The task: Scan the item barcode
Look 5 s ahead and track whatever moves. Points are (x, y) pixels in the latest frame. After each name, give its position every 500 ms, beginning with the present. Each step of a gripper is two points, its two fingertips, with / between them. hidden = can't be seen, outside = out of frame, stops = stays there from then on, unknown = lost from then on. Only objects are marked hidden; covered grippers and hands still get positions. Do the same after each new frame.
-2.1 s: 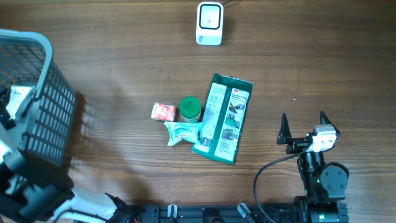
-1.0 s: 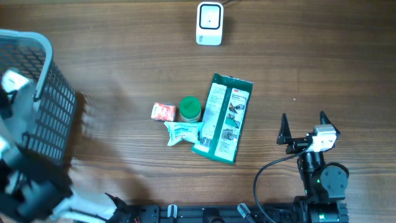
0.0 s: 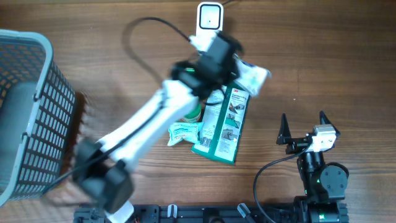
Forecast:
small white pouch: (251, 76) (248, 105) (241, 108) stops
robot's left gripper: (229, 70)/(229, 70) (216, 96)/(245, 88) outside outside outside outside outside outside outside (52, 154)/(61, 130) (58, 161)/(69, 134)

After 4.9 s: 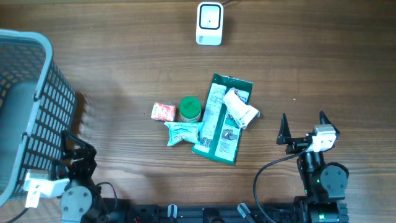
robot's left gripper: (56, 158)/(66, 132) (62, 161)/(73, 134) (71, 163)/(79, 136) (73, 165)/(82, 138) (75, 168)/(85, 140) stops
robot's right gripper: (284, 114)/(319, 112) (284, 114)/(319, 112) (284, 114)/(319, 112) (284, 114)/(319, 112) (284, 114)/(319, 112) (284, 114)/(319, 112) (284, 114)/(319, 112) (284, 114)/(319, 112) (284, 114)/(319, 112) (284, 114)/(319, 112) (297, 105)/(332, 104)

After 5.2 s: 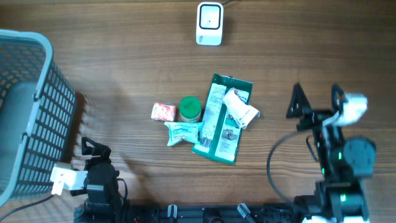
robot's left gripper: (76, 168)/(86, 140) (76, 168)/(86, 140) (76, 168)/(86, 140) (76, 168)/(86, 140) (76, 168)/(86, 140) (76, 168)/(86, 140) (76, 168)/(86, 140) (76, 168)/(86, 140) (76, 168)/(86, 140) (74, 152)/(86, 127) (81, 146)/(109, 129)
robot's right gripper: (297, 84)/(332, 84) (277, 60)/(307, 57) (251, 45)/(283, 36) (231, 102)/(257, 108) (206, 97)/(234, 104) (184, 92)/(209, 109) (173, 89)/(194, 111) (178, 94)/(202, 114) (185, 91)/(210, 109) (181, 93)/(205, 110) (177, 99)/(201, 116)

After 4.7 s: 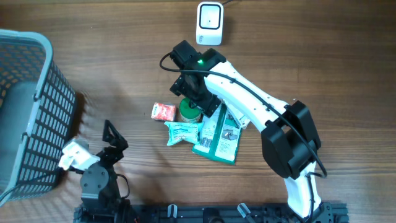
jar with green lid: (190, 109) (190, 109) (200, 104) (211, 100) (221, 95) hidden hidden hidden (393, 89) (393, 95) (393, 97)
robot's left gripper: (82, 141)/(106, 122) (87, 145)/(116, 130) stops
robot's right gripper: (180, 95)/(204, 112) (179, 105)/(198, 119) (181, 111)/(198, 119) (202, 100)/(217, 108) (209, 94)/(225, 99) (212, 6)/(233, 6) (201, 4)/(220, 3) (264, 1)/(287, 3) outside (395, 85)/outside (370, 29)/(390, 58)

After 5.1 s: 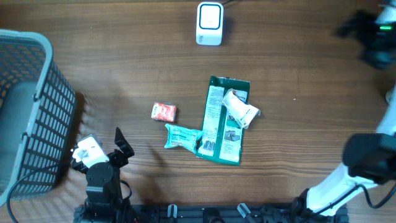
small white pouch: (241, 109) (241, 109) (241, 109) (241, 112) (231, 109) (215, 97) (213, 96) hidden hidden (222, 5) (276, 22)
robot's right gripper: (327, 34)/(354, 54) (231, 93)/(256, 79) (223, 107)/(242, 93) (224, 112)/(238, 102) (225, 104)/(234, 101) (202, 89)/(207, 88) (201, 90)/(207, 90) (200, 67)/(206, 62) outside (206, 6)/outside (258, 5)/outside

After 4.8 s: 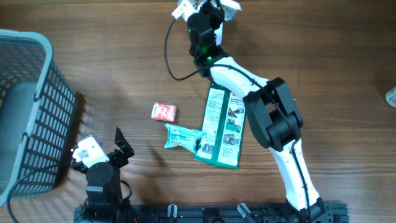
small white pouch: (224, 7) (355, 43) (363, 59) (372, 74) (376, 82) stops
flat green 3M package: (223, 123) (223, 123) (223, 123) (223, 123) (222, 123) (220, 124) (220, 112) (224, 79) hidden hidden hidden
robot's right gripper: (213, 2)/outside (351, 56)/(363, 52) (344, 48)/(374, 55) (232, 68)/(258, 78) (217, 109)/(244, 114) (229, 114)/(230, 114) (232, 105)/(233, 105) (234, 62)/(235, 62) (245, 48)/(246, 48) (247, 13)/(248, 13) outside

